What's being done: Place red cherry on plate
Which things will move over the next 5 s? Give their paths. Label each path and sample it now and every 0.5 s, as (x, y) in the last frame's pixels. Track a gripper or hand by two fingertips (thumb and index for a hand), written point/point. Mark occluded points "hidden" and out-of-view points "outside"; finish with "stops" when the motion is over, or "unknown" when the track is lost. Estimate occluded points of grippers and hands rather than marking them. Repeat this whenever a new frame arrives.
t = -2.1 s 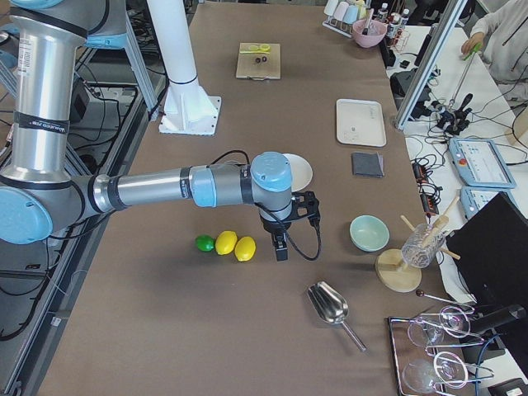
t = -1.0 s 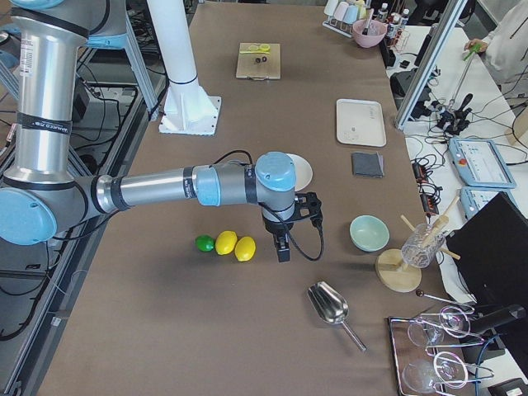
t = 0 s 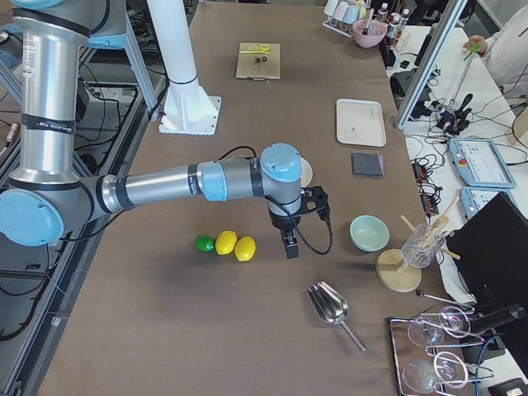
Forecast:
robot's left gripper: outside outside outside outside/(287, 3) (280, 26)/(281, 31) (267, 51)/(269, 57) (261, 59)/(262, 64) stops
robot's right gripper: (284, 228)/(291, 255) (285, 227)/(291, 254) (284, 224)/(290, 252) (281, 222)/(288, 249) (279, 218)/(286, 245) (278, 216)/(288, 243) (278, 217)/(287, 243) (277, 218)/(285, 245) (275, 220)/(283, 247) (279, 212)/(287, 239) (277, 209)/(285, 235)

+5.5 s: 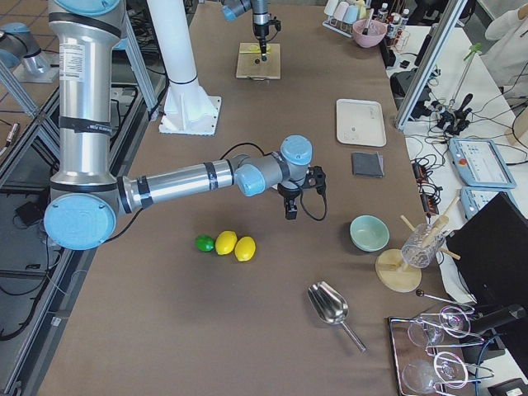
round white plate: (289, 172) (289, 172) (289, 172) (285, 157) (280, 140) (274, 122) (266, 112) stops
dark red cherry: (264, 59) (264, 59) (264, 59) hidden hidden hidden hidden hidden hidden hidden (269, 109)
dark red cherry: (257, 62) (257, 62) (257, 62) hidden hidden hidden hidden hidden hidden hidden (262, 111)
robot's left gripper: (262, 60)/(262, 61) (262, 60)/(262, 61) (262, 60)/(262, 61) (262, 60)/(262, 61) (264, 64)/(265, 65) (271, 75)/(271, 75) (275, 89)/(276, 90) (271, 98)/(272, 98) (263, 104)/(264, 105) (262, 106)/(264, 108) (269, 95)/(273, 100)
robot's right gripper: (284, 194)/(288, 216) (288, 187)/(290, 205) (291, 187)/(292, 201) (289, 189)/(290, 191) (292, 164)/(292, 165) (280, 134)/(280, 135) (264, 125)/(263, 126) (264, 118)/(263, 126) (276, 110)/(273, 128) (281, 119)/(277, 138) (285, 129)/(282, 149)

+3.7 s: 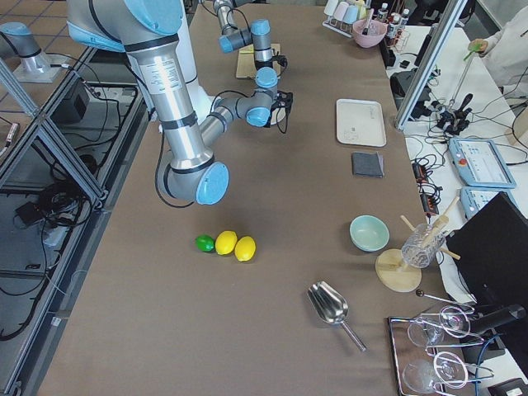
hand on the left: (478, 45)/(469, 49) outside outside outside outside (487, 54)/(481, 56) stops
hand on the right: outside outside outside (519, 18)/(521, 13) (517, 20)/(520, 14) outside (491, 59)/(484, 64) (491, 61)/(484, 65) stops
robot's left gripper: (267, 101)/(268, 102) (262, 106)/(263, 107) (263, 103)/(266, 107) (278, 81)/(281, 89) (299, 39)/(296, 48) (304, 3)/(299, 11) outside/(290, 0) outside/(288, 0) outside/(287, 0) stops
robot's right gripper: (270, 111)/(268, 126) (280, 114)/(276, 133) (282, 121)/(278, 141) (290, 144)/(289, 165) (289, 184)/(292, 207) (286, 223)/(293, 248) (287, 234)/(293, 261) (286, 240)/(293, 267) (278, 245)/(285, 272) (270, 246)/(276, 273) (270, 246)/(276, 273)

